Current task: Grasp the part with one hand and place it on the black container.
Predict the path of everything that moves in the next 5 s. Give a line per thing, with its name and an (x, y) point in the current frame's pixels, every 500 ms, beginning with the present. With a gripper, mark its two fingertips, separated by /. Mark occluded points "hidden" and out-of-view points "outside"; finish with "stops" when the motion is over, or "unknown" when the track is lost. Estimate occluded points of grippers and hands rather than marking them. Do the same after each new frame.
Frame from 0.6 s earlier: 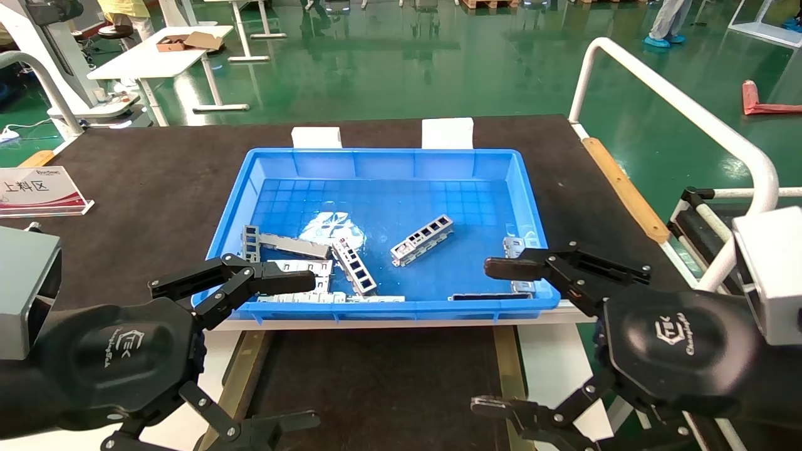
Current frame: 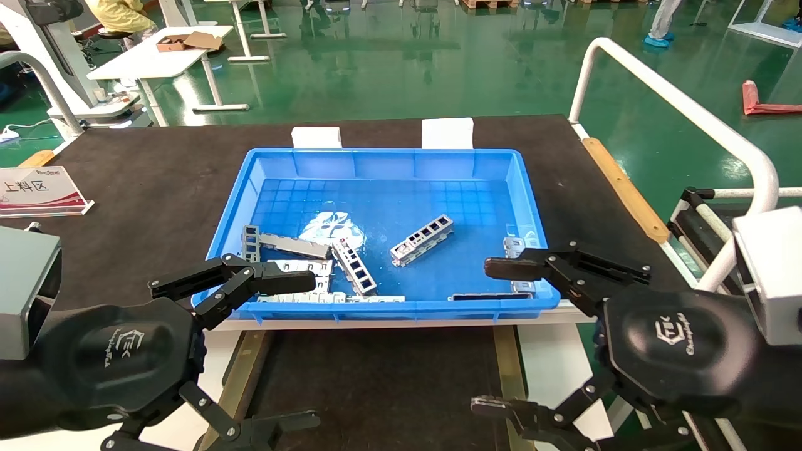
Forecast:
robot's left gripper: (298, 409)/(298, 296) (298, 409)/(298, 296) (299, 408)/(299, 296) (328, 393)/(322, 290) (380, 336)/(363, 263) (406, 282)/(382, 231) (430, 255)/(404, 214) (429, 254)/(402, 217) (420, 256)/(392, 223) (416, 257)/(392, 232) (410, 253)/(398, 241)
robot's right gripper: (483, 403)/(484, 264) (483, 403)/(484, 264) (483, 403)/(484, 264) (483, 403)/(484, 264) (483, 403)/(484, 264) (483, 403)/(484, 264) (483, 403)/(484, 264) (483, 403)/(484, 264) (482, 401)/(483, 265) (471, 384)/(473, 275) (459, 351)/(461, 298)

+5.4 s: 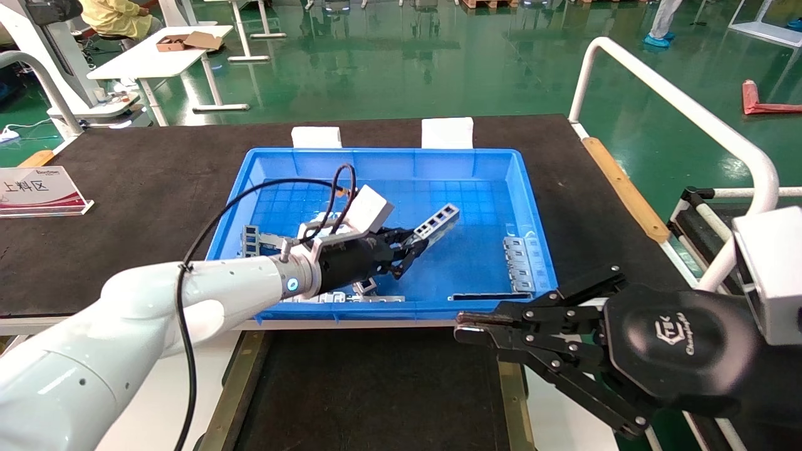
gray slotted plastic part: (430, 232) (444, 262) (458, 292) (447, 368) (422, 421) (413, 391) (403, 368) (398, 364) (394, 366) stops
robot's left gripper: (419, 240)/(412, 234) (432, 221)/(426, 214) (431, 281)/(426, 271) (420, 397)/(414, 386) (405, 437)/(397, 429) (405, 410)/(397, 407) (401, 387)/(392, 386) (397, 381)/(389, 381) (393, 383)/(385, 383) (395, 383)/(385, 383) (412, 384)/(389, 380)
robot's right gripper: (456, 333)/(457, 314) (456, 327)/(456, 320) (456, 327)/(456, 320) (456, 327)/(456, 320) (456, 327)/(456, 320) (456, 327)/(456, 320) (456, 327)/(456, 320) (456, 327)/(456, 320) (456, 327)/(456, 320) (456, 332)/(457, 315) (460, 355)/(462, 295)

